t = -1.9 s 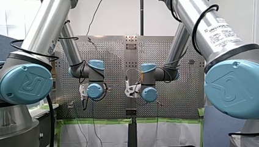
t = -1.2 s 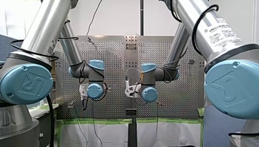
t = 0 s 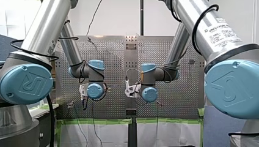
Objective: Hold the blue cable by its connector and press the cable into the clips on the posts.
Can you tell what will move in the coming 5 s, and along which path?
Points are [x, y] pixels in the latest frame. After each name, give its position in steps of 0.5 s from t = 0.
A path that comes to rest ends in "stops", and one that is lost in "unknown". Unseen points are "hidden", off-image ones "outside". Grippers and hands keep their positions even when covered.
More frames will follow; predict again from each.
blue cable: [94, 116] [94, 116] [94, 116] [94, 116] [94, 116] [94, 118] [92, 120] [92, 118] [92, 113] [90, 106] [90, 101]
robot's left gripper: [104, 87] [104, 87] [104, 87] [104, 87] [104, 87] [104, 91] [103, 95] [103, 89] [99, 80] [96, 73] [93, 62]
robot's right gripper: [138, 87] [138, 87] [138, 87] [138, 87] [138, 87] [136, 93] [135, 106] [134, 98] [130, 85] [128, 71] [128, 60]

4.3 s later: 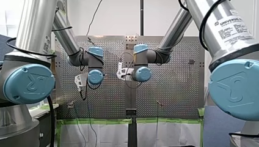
blue cable: [91, 109] [90, 103] [90, 97] [90, 92] [90, 91] [90, 91] [90, 92] [91, 92] [92, 92] stops
robot's left gripper: [97, 76] [95, 67] [91, 56] [87, 41] [87, 37] [84, 41] [83, 37] [82, 39] [81, 42] stops
robot's right gripper: [128, 75] [129, 65] [128, 51] [127, 49] [124, 42] [122, 37] [124, 37] [124, 35] [125, 37] [126, 37] [128, 38]

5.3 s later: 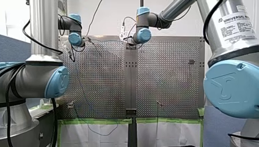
robot's left gripper: [82, 43] [82, 42] [82, 41] [81, 41] [80, 47] [80, 47] [80, 49] [79, 44] [80, 41] [80, 35] [85, 36]
robot's right gripper: [129, 42] [133, 45] [133, 44] [133, 44] [134, 44] [134, 44] [133, 38] [131, 36] [130, 31] [127, 31] [127, 31]

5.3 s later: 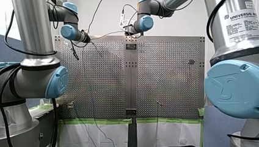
robot's left gripper: [88, 38] [96, 46] [102, 47] [101, 39] [94, 43] [88, 38] [85, 39] [88, 39] [88, 39] [88, 39] [97, 43]

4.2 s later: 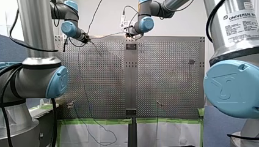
blue cable: [93, 90] [95, 90] [98, 90] [102, 91] [106, 92] stops
robot's left gripper: [87, 39] [91, 41] [101, 43] [113, 47] [118, 45] [113, 43] [114, 52] [115, 52] [117, 45] [120, 49] [119, 49]

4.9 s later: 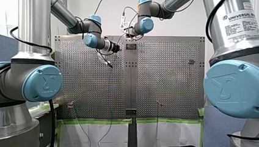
blue cable: [105, 92] [104, 91] [102, 91] [99, 91] [95, 91] [90, 91] [87, 91] [87, 91] [89, 91] [92, 91] [93, 90]
robot's left gripper: [119, 49] [118, 48] [111, 42] [104, 43] [98, 43] [88, 43] [78, 40] [76, 40] [78, 41] [81, 43] [82, 41]
robot's right gripper: [128, 33] [128, 33] [127, 34] [126, 34] [124, 36] [121, 40] [120, 37] [120, 37] [122, 38] [123, 38] [126, 38]

